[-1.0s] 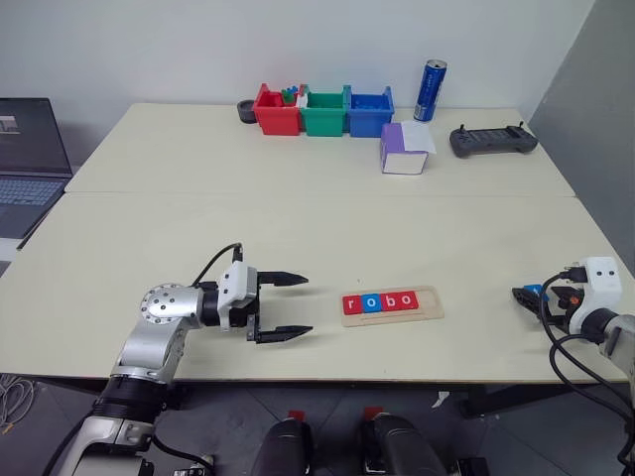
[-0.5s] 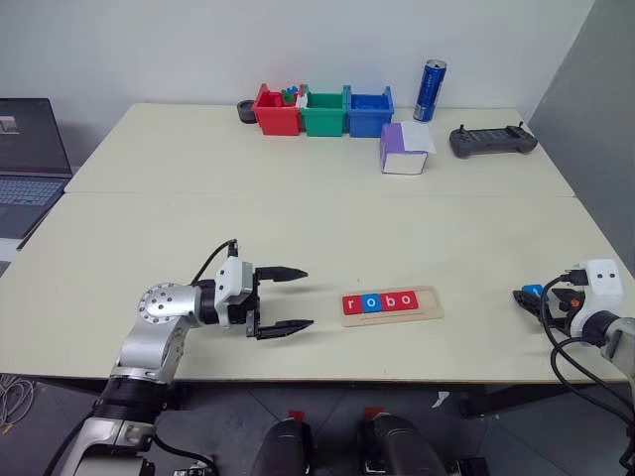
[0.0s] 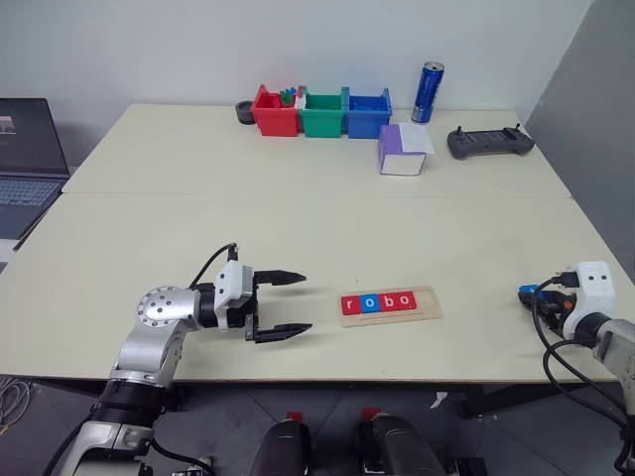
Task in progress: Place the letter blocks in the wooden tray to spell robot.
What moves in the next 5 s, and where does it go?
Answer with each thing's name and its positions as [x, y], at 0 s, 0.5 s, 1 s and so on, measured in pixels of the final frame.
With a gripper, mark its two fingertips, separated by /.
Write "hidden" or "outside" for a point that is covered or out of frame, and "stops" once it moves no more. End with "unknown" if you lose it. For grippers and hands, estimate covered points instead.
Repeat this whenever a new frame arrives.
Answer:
blue letter t block: [531, 293] [499, 289] [470, 286] [472, 285] [469, 286] [469, 287] [462, 286] [440, 287] [428, 299] stops
left gripper: [307, 279]/[313, 325] [307, 278]/[313, 325] [309, 278]/[313, 324] [309, 276]/[313, 323] [306, 277]/[311, 324] [300, 281]/[307, 328] [296, 281]/[305, 328] stops
right gripper: [540, 291]/[518, 294] [508, 287]/[488, 291] [478, 284]/[457, 286] [486, 272]/[466, 285] [478, 262]/[478, 299] [470, 273]/[474, 304] [461, 277]/[464, 296] [438, 278]/[443, 298] [426, 289]/[432, 310] stops

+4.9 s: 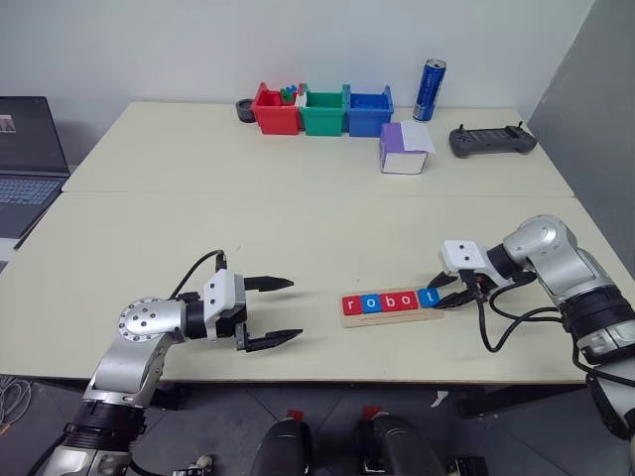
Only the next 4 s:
left gripper: [294, 284]/[304, 330] [295, 283]/[304, 329] [295, 283]/[304, 329] [295, 283]/[304, 329] [295, 283]/[304, 329] [295, 283]/[304, 329] [290, 281]/[299, 328] [265, 271]/[276, 319] [244, 264]/[255, 312]
right gripper: [427, 288]/[433, 307] [424, 286]/[429, 306] [424, 286]/[429, 306] [424, 286]/[429, 306] [424, 286]/[429, 306] [422, 286]/[429, 309] [430, 281]/[440, 316] [483, 274]/[490, 316] [524, 269]/[528, 315]

